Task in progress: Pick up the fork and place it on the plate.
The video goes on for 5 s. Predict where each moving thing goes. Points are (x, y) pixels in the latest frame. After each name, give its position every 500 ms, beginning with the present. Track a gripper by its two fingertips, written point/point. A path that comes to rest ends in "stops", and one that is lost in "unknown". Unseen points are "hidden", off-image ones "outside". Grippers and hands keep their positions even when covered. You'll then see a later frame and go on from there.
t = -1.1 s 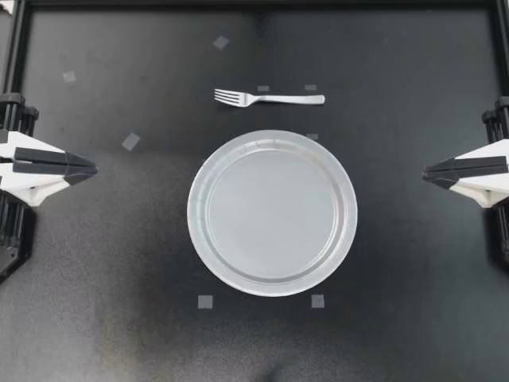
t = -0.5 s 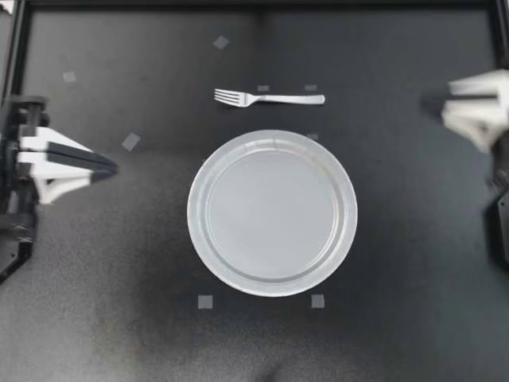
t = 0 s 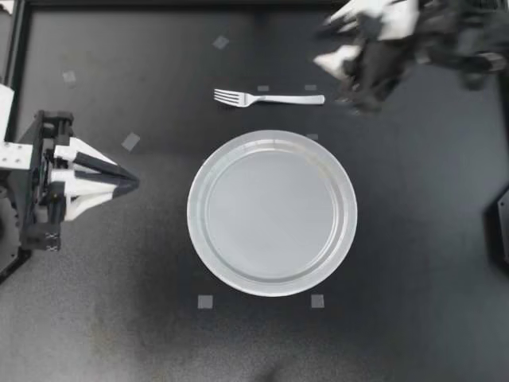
silver fork: (269, 99) (269, 99) (269, 99) (269, 99) (269, 99) (269, 99) (269, 99) (256, 74) (213, 57) (155, 108) (151, 125)
robot's left gripper: (135, 175)/(134, 190) (153, 175)/(151, 227) (155, 208)/(144, 265) (157, 228)/(142, 287) (160, 231)/(146, 289) (159, 231)/(146, 289) (156, 232)/(143, 288) (154, 231)/(141, 287) (152, 131)/(159, 180) (182, 115)/(191, 176) (188, 121)/(194, 186)
robot's right gripper: (310, 60)/(322, 26) (271, 96)/(278, 63) (268, 106)/(271, 74) (274, 109)/(275, 78) (270, 115)/(270, 85) (270, 107)/(270, 85) (270, 104)/(271, 89) (272, 92)/(273, 87) (168, 86)/(168, 78) (155, 121)/(155, 112) (167, 132)/(168, 123)

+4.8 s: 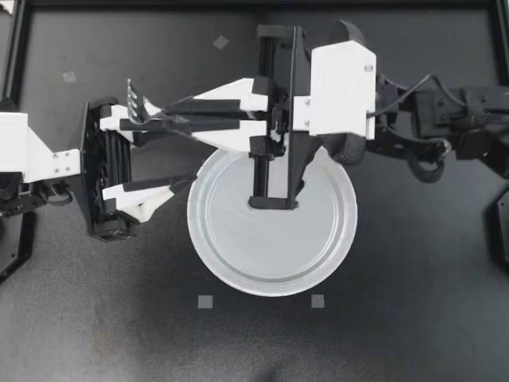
silver fork: (156, 118) (145, 137) (142, 138) (141, 132) (153, 154) (146, 199) (161, 215) (182, 234) (188, 239) (186, 240) (184, 242)
robot's left gripper: (185, 120)/(191, 185) (188, 122)/(193, 186) (192, 150)/(192, 163) (188, 154)/(188, 162) (181, 182)/(181, 189) (104, 247)/(106, 252) (109, 257)/(112, 262) (129, 271)/(132, 276) stops
robot's right gripper: (175, 118)/(175, 109) (160, 137)/(161, 128) (159, 139)/(159, 130) (160, 161)/(165, 112) (216, 157)/(229, 77) (266, 155)/(282, 83) (266, 152)/(283, 84) (266, 153)/(284, 87) stops

